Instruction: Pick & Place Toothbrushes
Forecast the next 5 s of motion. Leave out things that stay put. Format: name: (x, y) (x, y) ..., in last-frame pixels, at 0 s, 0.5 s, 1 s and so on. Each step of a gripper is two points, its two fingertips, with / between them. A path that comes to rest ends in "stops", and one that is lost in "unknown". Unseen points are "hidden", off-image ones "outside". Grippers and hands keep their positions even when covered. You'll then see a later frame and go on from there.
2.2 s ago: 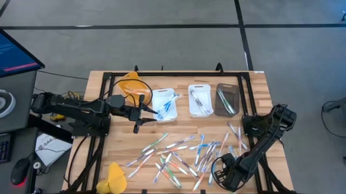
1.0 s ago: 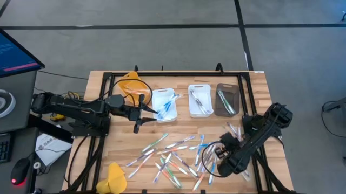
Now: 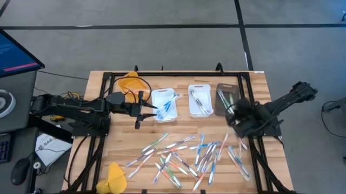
green toothbrush: (232, 107) (242, 82) (238, 83) (232, 94) (230, 100) (228, 103) stops
robot's left gripper: (158, 109)/(157, 114) (160, 112)/(159, 118) (162, 116)/(161, 121) stops
robot's right gripper: (234, 109)/(234, 109) (241, 78)/(241, 78) (242, 78)/(242, 78) (233, 90)/(233, 90) (228, 99)/(228, 99) (227, 103)/(230, 101) (224, 98)/(227, 96) (224, 126)/(227, 123) (226, 140)/(228, 138) (230, 139)/(233, 137) (235, 135)/(238, 133)

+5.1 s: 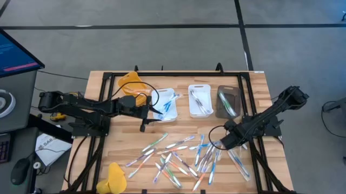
purple toothbrush: (237, 136) (237, 136) (234, 136) (227, 137) (216, 134) (205, 116) (200, 98) (198, 101) (198, 102) stops
orange toothbrush: (240, 141) (239, 141) (236, 142) (232, 144) (230, 144) stops
robot's right gripper: (235, 135)/(237, 133) (234, 134)/(237, 132) (233, 134)/(234, 134) (228, 136)/(229, 136) (216, 135)/(216, 135) (202, 114)/(202, 114) (200, 94)/(200, 94) (199, 98)/(199, 98) (198, 103)/(200, 102) (200, 100)/(202, 98) (202, 116)/(203, 114)

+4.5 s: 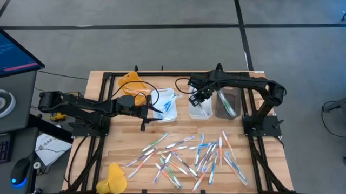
robot's left gripper: (163, 114)/(162, 119) (161, 117)/(159, 122) (163, 117)/(161, 126) (164, 123)/(161, 135) (171, 132)/(170, 143) (163, 133)/(164, 143) (161, 133)/(162, 143) (158, 146)/(157, 156) (148, 163)/(147, 172) (145, 166)/(144, 176) (142, 163)/(143, 173)
robot's right gripper: (200, 100)/(202, 98) (202, 116)/(203, 114) (209, 123)/(210, 120) (224, 122)/(225, 119) (227, 114)/(229, 111) (226, 120)/(227, 117) (225, 116)/(226, 113) stops

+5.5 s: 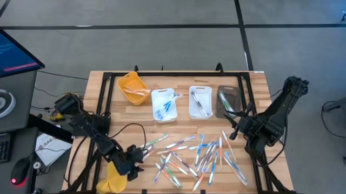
orange toothbrush: (141, 161) (140, 162) (141, 161) (142, 160) (141, 162) (140, 161) (135, 152) (137, 120) (139, 106) (136, 95) (134, 88)
robot's left gripper: (143, 163)/(143, 170) (142, 159)/(142, 166) (141, 158)/(142, 165) (142, 158)/(143, 164) (142, 162)/(142, 162) (143, 160)/(143, 160) (147, 146)/(147, 146) (146, 115)/(146, 115) (144, 104)/(144, 104) (142, 95)/(142, 95) (140, 88)/(140, 88)
robot's right gripper: (223, 114)/(225, 111) (223, 114)/(225, 111) (223, 114)/(225, 111) (223, 114)/(225, 111) (223, 114)/(225, 111) (223, 115)/(224, 112) (222, 116)/(224, 113) (221, 117)/(223, 115) (218, 122)/(220, 119) (213, 125)/(214, 122) (208, 128)/(210, 125)

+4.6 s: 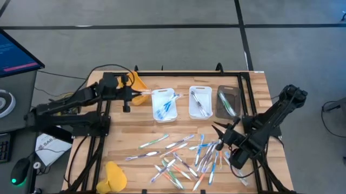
robot's left gripper: (141, 94)/(141, 94) (139, 88)/(139, 88) (137, 85)/(137, 86) (138, 87)/(138, 87) (137, 87)/(137, 87) (138, 90)/(138, 90) (137, 89)/(137, 90) (136, 89)/(136, 91) (136, 88)/(136, 91) (137, 79)/(138, 84) (149, 104)/(148, 109)
robot's right gripper: (212, 125)/(213, 122) (208, 128)/(210, 125) (208, 129)/(209, 126) (207, 131)/(208, 128) (205, 133)/(206, 131) (204, 138)/(205, 135) (204, 138)/(205, 135) (204, 138)/(205, 136) (204, 139)/(205, 136) (204, 139)/(205, 136) (209, 156)/(209, 153)

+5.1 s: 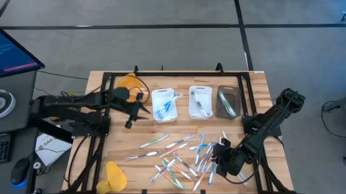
blue toothbrush: (204, 145) (204, 145) (204, 145) (204, 145) (204, 145) (204, 145) (203, 145) (202, 145) (203, 139) (204, 127) (198, 113)
robot's left gripper: (151, 114)/(149, 119) (157, 129)/(154, 134) (164, 127)/(159, 135) (164, 127)/(160, 135) (164, 127)/(160, 135) (161, 129)/(158, 136) (162, 128)/(158, 136) (162, 128)/(158, 136) (162, 128)/(158, 136) (159, 139)/(155, 147) (155, 149)/(152, 158)
robot's right gripper: (211, 160)/(212, 157) (214, 166)/(215, 164) (205, 161)/(206, 158) (198, 153)/(197, 150) (198, 155)/(196, 149) (197, 151)/(195, 147) (197, 149)/(195, 144) (196, 146)/(196, 146) (198, 141)/(198, 140) (197, 130)/(197, 130) (187, 114)/(187, 114)

